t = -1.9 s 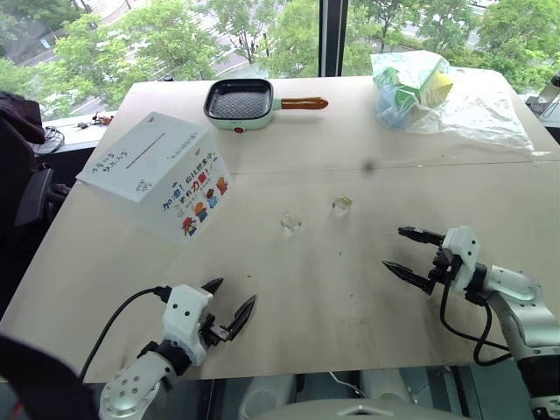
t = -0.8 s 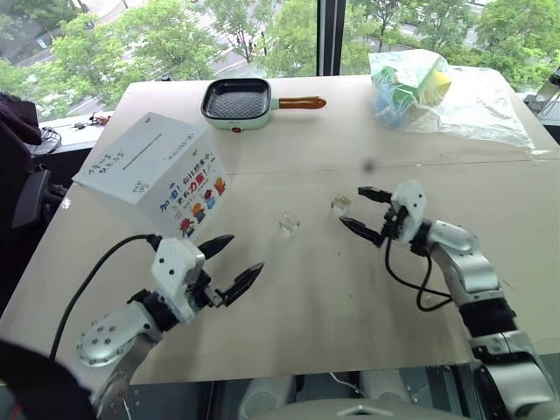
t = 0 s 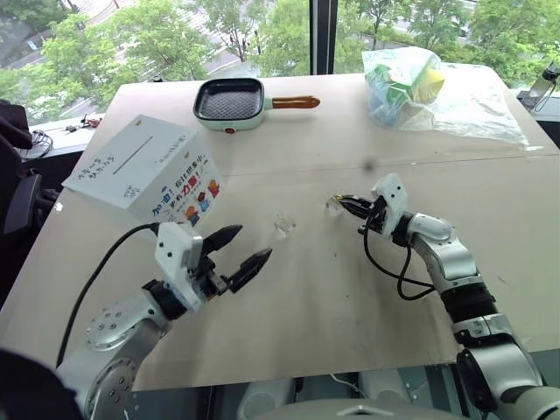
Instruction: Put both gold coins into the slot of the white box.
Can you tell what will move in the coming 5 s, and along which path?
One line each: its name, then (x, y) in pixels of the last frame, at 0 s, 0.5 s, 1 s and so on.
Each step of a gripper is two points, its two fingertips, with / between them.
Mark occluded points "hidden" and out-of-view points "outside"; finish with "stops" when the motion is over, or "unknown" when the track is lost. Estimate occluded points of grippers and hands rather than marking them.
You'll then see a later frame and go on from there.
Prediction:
gold coin: (339, 199) (299, 197) (292, 198) (238, 166) (144, 161) (106, 158) hidden hidden hidden hidden hidden
gold coin: (284, 221) (283, 222) (283, 222) (283, 222) (279, 222) (275, 222) (274, 220) (267, 223) (264, 223) (268, 218) (265, 204)
left gripper: (242, 226)/(272, 249) (274, 186)/(282, 192) (286, 189)/(289, 191) (237, 159)/(240, 163) (145, 155)/(147, 158) (107, 151)/(109, 154) (104, 149)/(117, 158) (128, 172)/(148, 198) (176, 228)/(202, 261) (177, 233)/(210, 260) (192, 214)/(223, 236)
right gripper: (338, 198)/(338, 201) (301, 195)/(299, 199) (293, 194)/(291, 199) (304, 181)/(298, 197) (301, 161)/(294, 191) (295, 154)/(288, 191) (291, 154)/(284, 191) (276, 176)/(267, 209) (265, 205)/(254, 230) (261, 208)/(253, 224) (260, 198)/(258, 202)

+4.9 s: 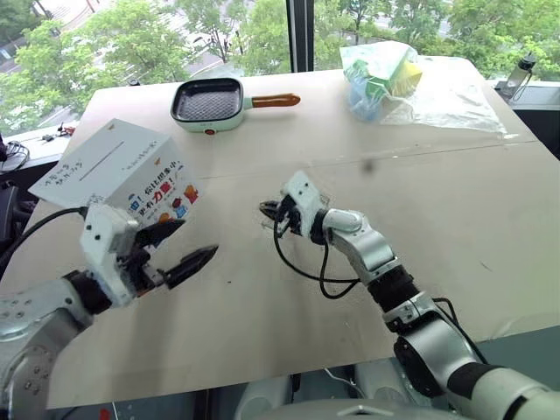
gold coin: (266, 210) (259, 178) (253, 147) (253, 144) (253, 142) (216, 141) (127, 149) (82, 165) (81, 165) (84, 165) (86, 163)
left gripper: (185, 220)/(219, 245) (220, 188)/(238, 201) (254, 156)/(257, 157) (250, 153)/(255, 155) (246, 150)/(252, 153) (208, 147)/(212, 150) (119, 152)/(122, 154) (77, 166)/(79, 168) (80, 169)/(82, 172) (85, 170)/(88, 173) (87, 169)/(90, 171)
right gripper: (261, 205)/(259, 208) (255, 172)/(253, 175) (249, 138)/(248, 143) (244, 136)/(243, 140) (237, 136)/(237, 139) (250, 135)/(242, 146) (247, 143)/(235, 173) (234, 151)/(225, 191) (232, 150)/(222, 191) (230, 149)/(219, 190) (229, 148)/(218, 189)

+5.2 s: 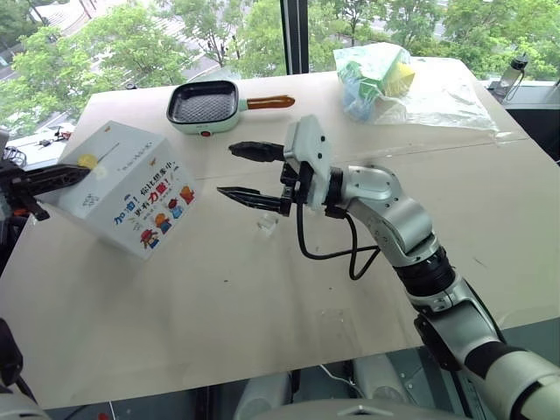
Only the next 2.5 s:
left gripper: (88, 168)/(91, 171) (87, 166)/(90, 169) (89, 167)/(91, 170) (91, 169)/(97, 174) (90, 157)/(121, 176) (193, 210)/(224, 240)
right gripper: (228, 148)/(217, 188) (227, 148)/(214, 188) (229, 147)/(216, 187) (229, 147)/(217, 186) (235, 150)/(221, 189) (334, 185)/(324, 211)

